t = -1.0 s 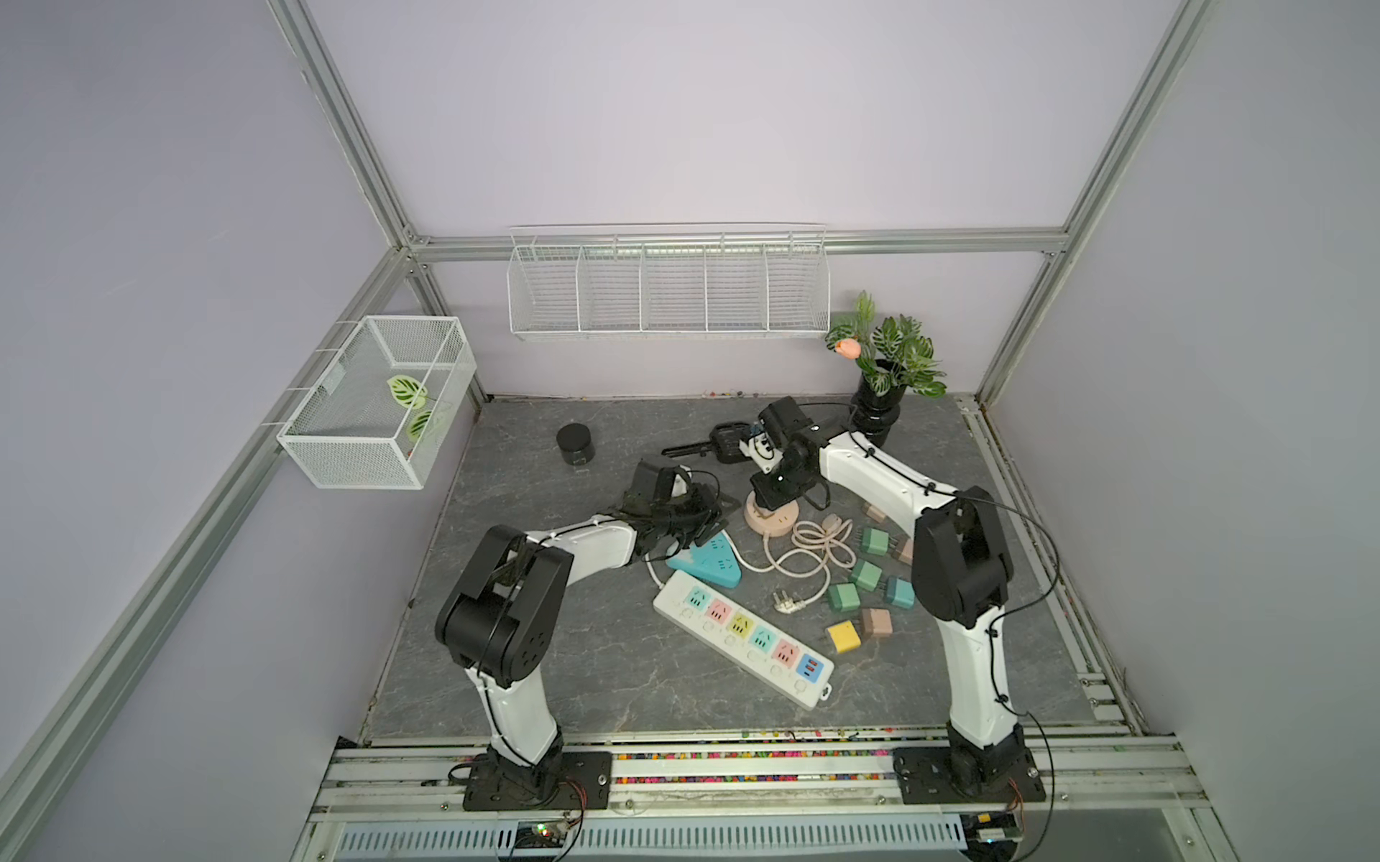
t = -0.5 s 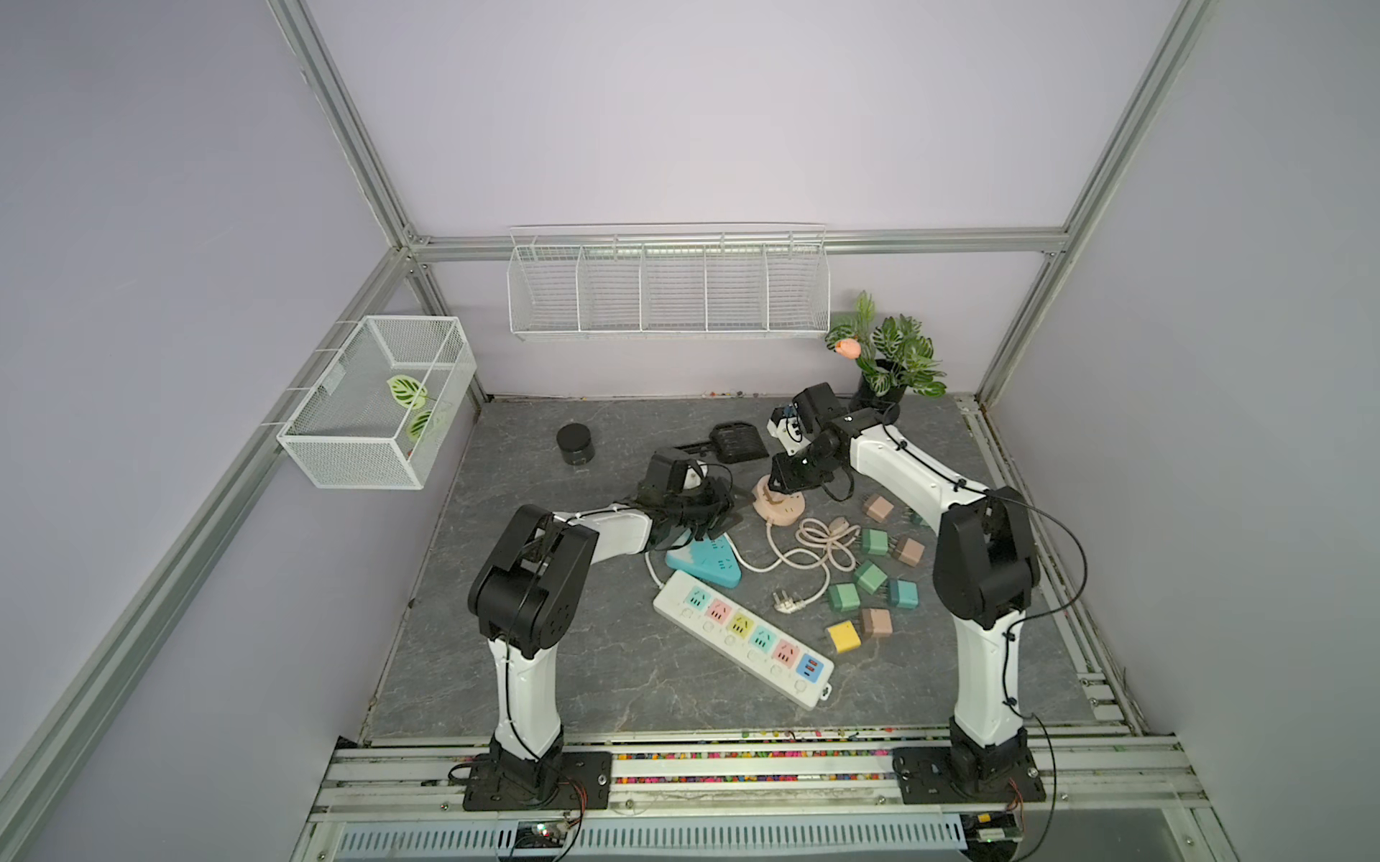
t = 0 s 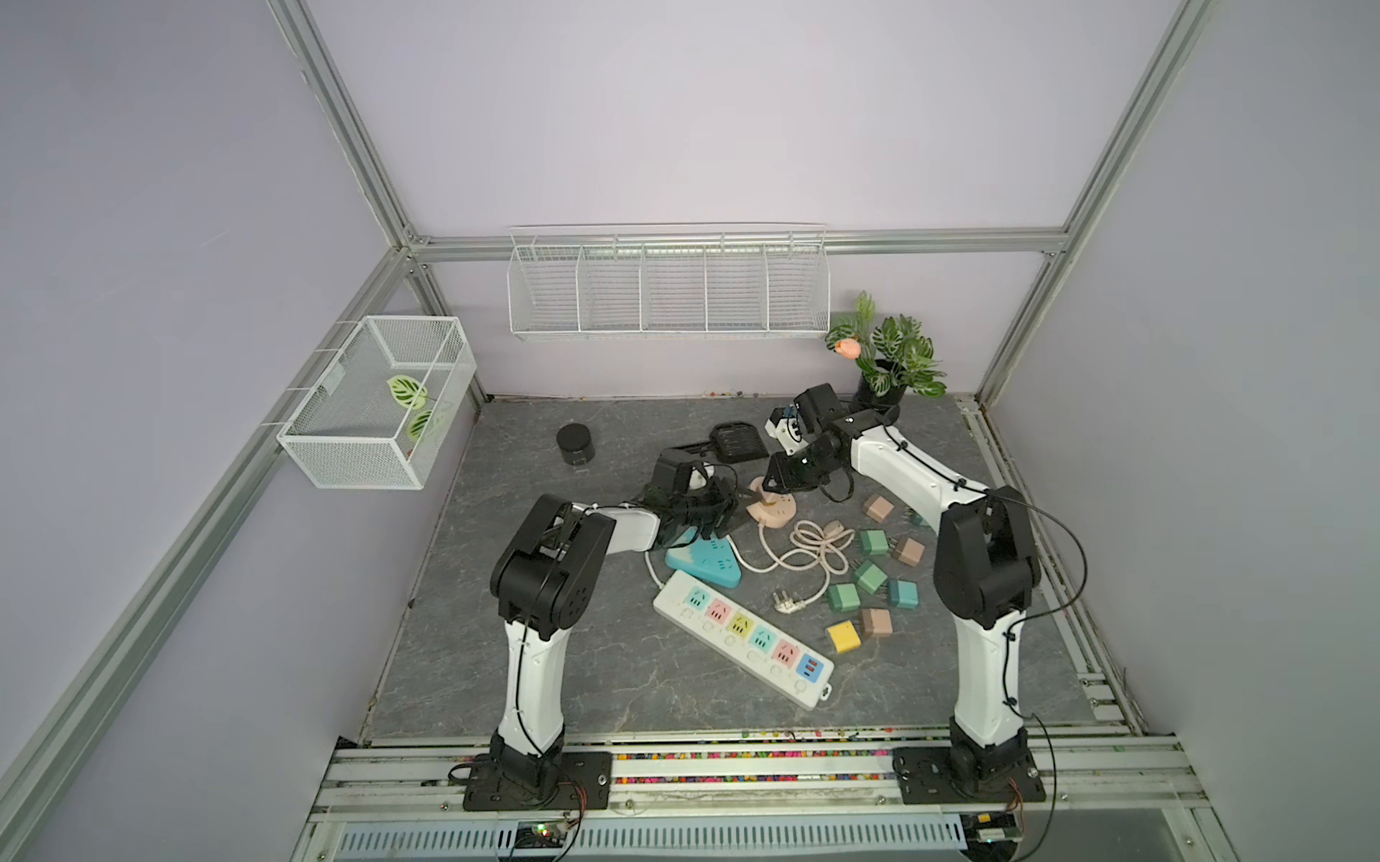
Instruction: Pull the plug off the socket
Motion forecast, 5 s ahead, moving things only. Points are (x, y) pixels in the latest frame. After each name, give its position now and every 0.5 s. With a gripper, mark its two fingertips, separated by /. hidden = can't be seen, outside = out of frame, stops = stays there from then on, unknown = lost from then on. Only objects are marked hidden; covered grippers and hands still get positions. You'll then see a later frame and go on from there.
pink cube plug: (757, 489) (757, 489) (765, 487) (765, 485) (781, 486) (807, 487) (834, 489) (828, 490) stops
left gripper: (748, 517)/(753, 498) (746, 517)/(750, 498) (752, 515)/(758, 498) (753, 513)/(759, 496) (742, 508)/(746, 490) (724, 501)/(724, 480) (707, 493)/(703, 470) (659, 553)/(650, 526) (633, 573)/(622, 542) (626, 576)/(612, 541) (616, 568)/(602, 532)
right gripper: (768, 491)/(761, 481) (768, 491)/(761, 481) (776, 493)/(771, 481) (780, 491)/(773, 478) (795, 492)/(789, 479) (819, 494)/(815, 480) (843, 495)/(840, 480) (837, 496)/(835, 481) (831, 498)/(827, 482) (869, 502)/(864, 484) (892, 542)/(893, 514)

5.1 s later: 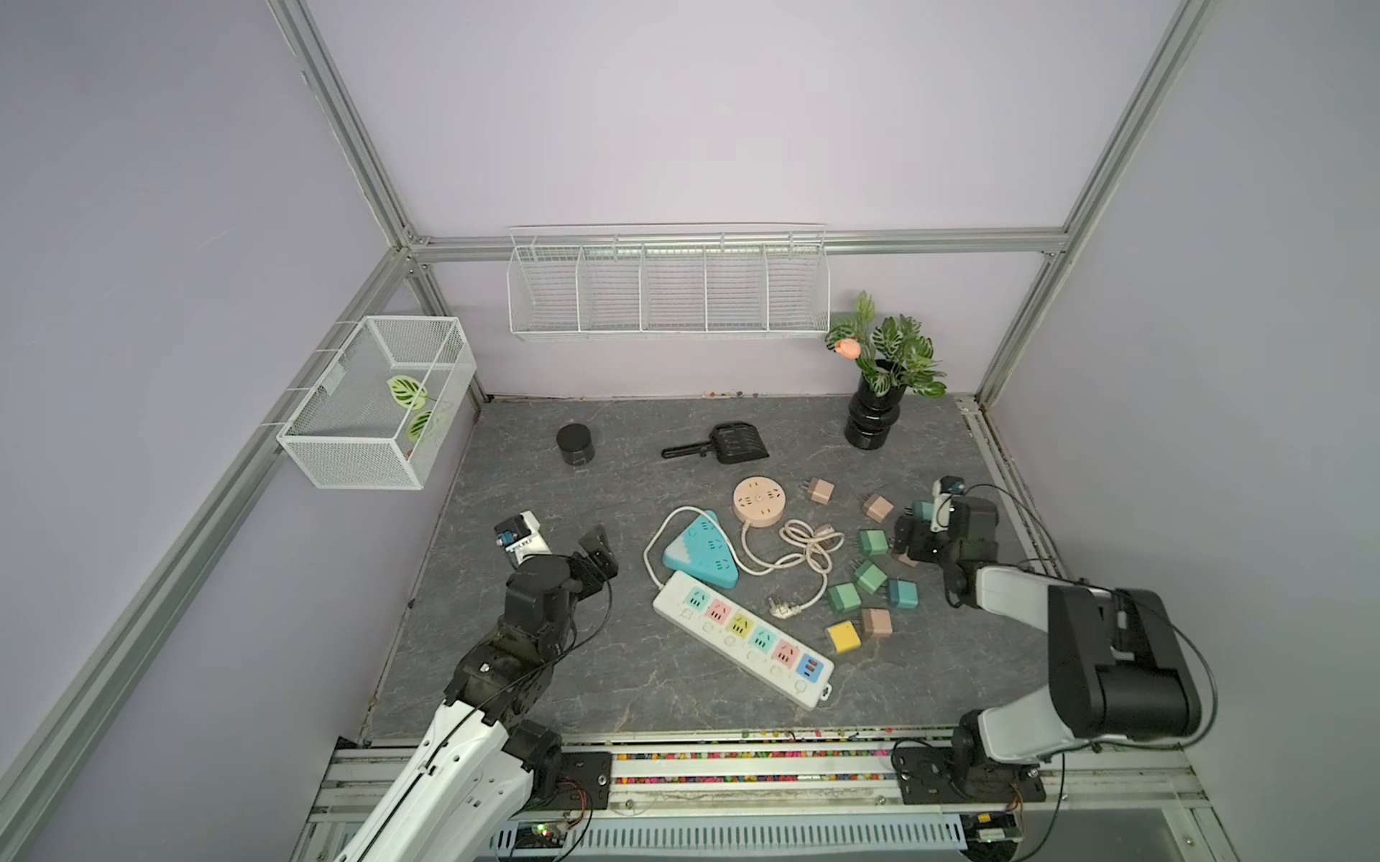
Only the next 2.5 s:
left gripper: (615, 567)/(599, 530) (593, 552)/(579, 520) (583, 543)/(573, 511) stops

